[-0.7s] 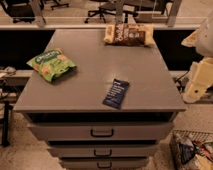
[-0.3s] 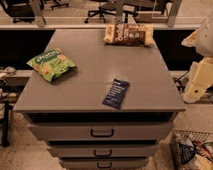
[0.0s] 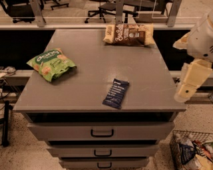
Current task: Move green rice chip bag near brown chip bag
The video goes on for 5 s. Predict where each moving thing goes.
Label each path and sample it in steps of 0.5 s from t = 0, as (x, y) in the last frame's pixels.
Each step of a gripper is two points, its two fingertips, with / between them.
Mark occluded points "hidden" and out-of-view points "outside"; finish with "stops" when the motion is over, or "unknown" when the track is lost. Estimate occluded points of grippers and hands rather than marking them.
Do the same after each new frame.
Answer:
green rice chip bag: (52, 64) (52, 64) (52, 64) (52, 64) (52, 64) (52, 64) (51, 65) (51, 65) (52, 64) (60, 61) (77, 54)
robot gripper: (180, 99)/(174, 45) (132, 93)/(130, 48) (103, 87)/(104, 45) (88, 82)/(91, 42) (70, 79)/(80, 41) (53, 78)/(67, 45) (45, 76)/(59, 50) (44, 72)/(55, 55) (50, 68)/(52, 62) (58, 63)/(60, 58) (74, 55)/(77, 50)

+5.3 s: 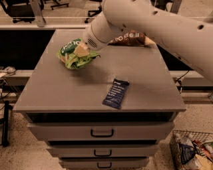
green rice chip bag: (78, 54) (100, 52) (128, 49) (145, 49) (151, 51) (150, 54) (149, 56) stops
robot gripper: (74, 55)/(77, 50) (96, 52)/(99, 48) (124, 48)/(127, 44) (141, 48)/(144, 44) (146, 50)/(149, 45) (145, 54)/(150, 46) (144, 57)/(150, 47) (145, 57)/(160, 41) (146, 57)/(170, 36) (157, 49)/(185, 24) (173, 44)/(203, 13)

